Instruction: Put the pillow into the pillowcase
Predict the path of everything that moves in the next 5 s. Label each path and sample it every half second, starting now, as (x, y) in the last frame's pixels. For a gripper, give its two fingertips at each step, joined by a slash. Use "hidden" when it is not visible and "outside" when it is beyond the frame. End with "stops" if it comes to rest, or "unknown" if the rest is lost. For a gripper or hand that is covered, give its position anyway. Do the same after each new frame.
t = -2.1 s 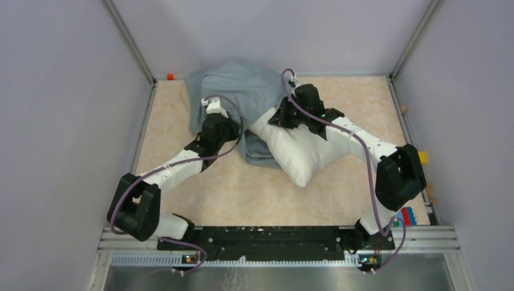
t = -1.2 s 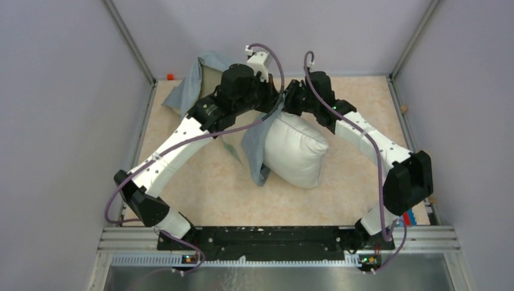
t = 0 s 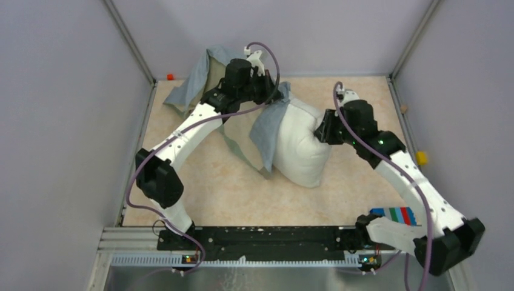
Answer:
white pillow: (281, 133) (279, 129) (279, 128) (271, 128) (260, 129) (256, 130) (255, 130) (255, 130) (256, 130) (262, 128) (270, 131)
blue and green pillowcase: (228, 109) (233, 93) (232, 87) (231, 96) (228, 117) (220, 123) (216, 125) (213, 125) (215, 124) (229, 121) (245, 126)
robot's left gripper: (283, 96)/(283, 96) (251, 108)/(272, 112) (248, 140)/(270, 144) (309, 109)/(309, 109) (311, 115)/(311, 115) (284, 96)/(284, 96) (286, 99)/(292, 99) (278, 119)/(302, 128) (268, 134)/(285, 140) (334, 106)/(334, 106) (325, 100)/(325, 100)
robot's right gripper: (317, 132)/(322, 132) (316, 122)/(317, 122) (313, 121)/(314, 121) (306, 114)/(307, 114) (301, 111)/(306, 112) (314, 100)/(331, 107) (297, 141)/(303, 143) (298, 136)/(298, 137) (299, 136)/(299, 136) (307, 122)/(307, 122) (311, 121)/(323, 128)

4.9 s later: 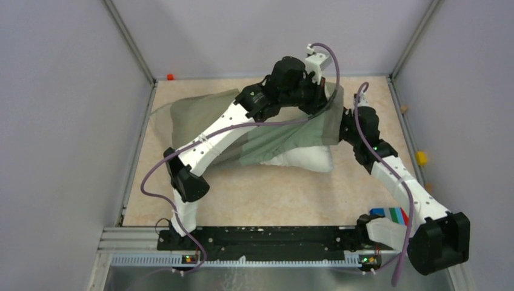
white pillow: (269, 131) (275, 131) (276, 132) (264, 127) (260, 127) (258, 127) (257, 127) (257, 130) (261, 140) (265, 143) (265, 145)
blue and green pillowcase: (245, 126) (242, 123) (241, 124) (237, 120) (236, 126) (234, 129) (231, 129) (233, 127) (238, 100) (235, 108) (234, 110)
robot's left gripper: (330, 105)/(330, 105) (304, 70)/(304, 70) (305, 72)/(305, 72) (310, 74)/(310, 74) (323, 96)/(335, 101) (257, 138)/(276, 143) (247, 152)/(267, 152) (274, 127)/(274, 127) (299, 115)/(299, 115) (275, 101)/(297, 110) (251, 111)/(273, 119)
robot's right gripper: (310, 120)/(320, 127) (325, 126)/(341, 133) (323, 148)/(343, 152) (296, 117)/(297, 117) (311, 140)/(312, 140) (312, 133)/(312, 133) (310, 137)/(310, 138) (304, 138)/(305, 138) (302, 138)/(302, 138) (312, 144)/(321, 153) (322, 135)/(336, 143)

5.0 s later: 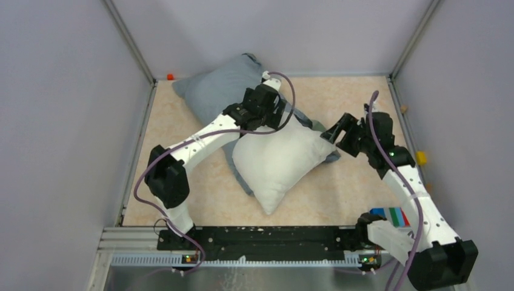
white pillow: (265, 145) (261, 145) (259, 143) (259, 142) (259, 141) (258, 139) (256, 132) (255, 129) (258, 124) (263, 113) (261, 109)
blue and green pillowcase: (234, 110) (233, 110) (223, 114) (221, 115) (220, 116) (218, 117) (214, 116) (213, 115) (220, 116) (236, 118) (233, 114)
robot's left gripper: (251, 111)/(273, 119) (252, 108)/(270, 114) (243, 106)/(262, 112) (240, 103)/(263, 111) (231, 116)/(252, 123) (259, 114)/(259, 114) (278, 120)/(278, 120) (275, 126)/(275, 126) (277, 126)/(277, 126) (279, 89)/(295, 92) (223, 128)/(247, 130)
robot's right gripper: (322, 135)/(336, 144) (284, 160)/(296, 164) (297, 155)/(297, 155) (301, 154)/(301, 155) (301, 154)/(301, 154) (298, 150)/(298, 150) (290, 122)/(290, 123) (293, 130)/(311, 134) (282, 161)/(282, 161) (276, 111)/(276, 111) (270, 106)/(271, 106)

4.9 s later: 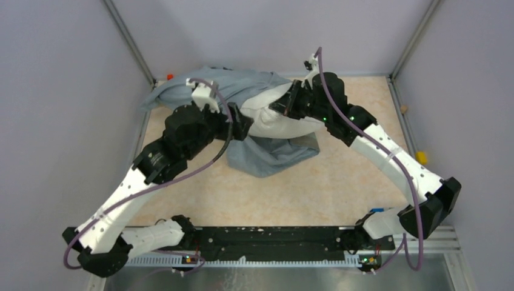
white pillow: (261, 109) (261, 109) (261, 110) (263, 118) (272, 125) (271, 124) (261, 117) (254, 116) (247, 119) (241, 122) (241, 121)
blue and green pillowcase: (233, 114) (233, 114) (233, 112) (243, 122) (252, 119) (244, 118) (239, 111) (237, 111) (237, 117) (237, 122) (237, 121)
robot's left gripper: (229, 116)/(253, 119) (223, 141)/(245, 143) (284, 133)/(284, 133) (298, 118)/(298, 118) (320, 111)/(320, 111) (288, 89)/(288, 89) (292, 90)/(292, 90) (311, 90)/(311, 90) (306, 97)/(322, 104) (283, 123)/(307, 136) (272, 158)/(293, 172)
robot's right gripper: (271, 106)/(271, 106) (269, 105)/(270, 105) (266, 109)/(266, 109) (277, 108)/(277, 108) (298, 117)/(312, 124) (324, 125)/(344, 126) (313, 125)/(326, 126) (272, 134)/(272, 134) (295, 137)/(297, 140) (310, 132)/(317, 141) (308, 134)/(316, 142)

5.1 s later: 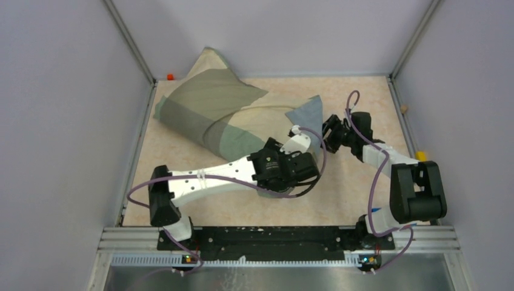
white pillow: (241, 121) (241, 121) (261, 162) (251, 143) (249, 138) (245, 146) (243, 151) (252, 140) (249, 135) (251, 127) (253, 115)
blue and green pillowcase: (237, 121) (237, 121) (235, 167) (229, 151) (227, 148) (215, 145) (211, 141) (242, 132) (239, 129) (240, 127) (240, 124)
robot's left gripper: (264, 159)/(287, 170) (290, 173)/(290, 173) (308, 147)/(308, 147) (289, 95)/(289, 95) (286, 90)/(286, 90) (286, 86)/(286, 86) (305, 86)/(305, 86) (293, 88)/(313, 96) (270, 132)/(291, 146) (277, 126)/(277, 126) (270, 103)/(270, 103)
robot's right gripper: (308, 135)/(315, 143) (308, 138)/(314, 145) (309, 138)/(317, 146) (327, 125)/(339, 133) (326, 115)/(341, 116) (300, 124)/(300, 124) (259, 117)/(260, 117) (304, 139)/(304, 140) (307, 122)/(319, 128) (306, 161)/(317, 166) (285, 149)/(296, 154)

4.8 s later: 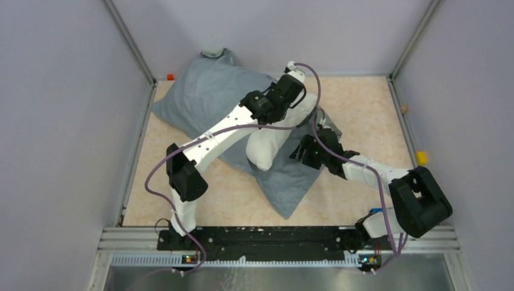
white pillow: (253, 117) (253, 113) (253, 110) (253, 107) (252, 105) (252, 103) (249, 103) (241, 121) (239, 136) stops
blue and green pillowcase: (241, 125) (239, 122) (237, 121) (237, 119) (237, 121) (236, 121) (235, 122) (231, 128) stops
robot's left gripper: (272, 105)/(272, 105) (267, 98)/(267, 98) (264, 92)/(264, 92) (263, 84)/(263, 84) (258, 81)/(258, 81) (258, 78)/(258, 78) (252, 79)/(252, 79) (255, 107)/(255, 107) (259, 135)/(259, 135) stops
robot's right gripper: (291, 157)/(302, 161) (283, 138)/(294, 143) (294, 128)/(306, 134) (292, 119)/(304, 124) (285, 112)/(296, 117) (269, 110)/(278, 115) (272, 110)/(272, 110) (299, 142)/(299, 142) (302, 165)/(303, 165) (298, 151)/(307, 153) (298, 155)/(308, 155)

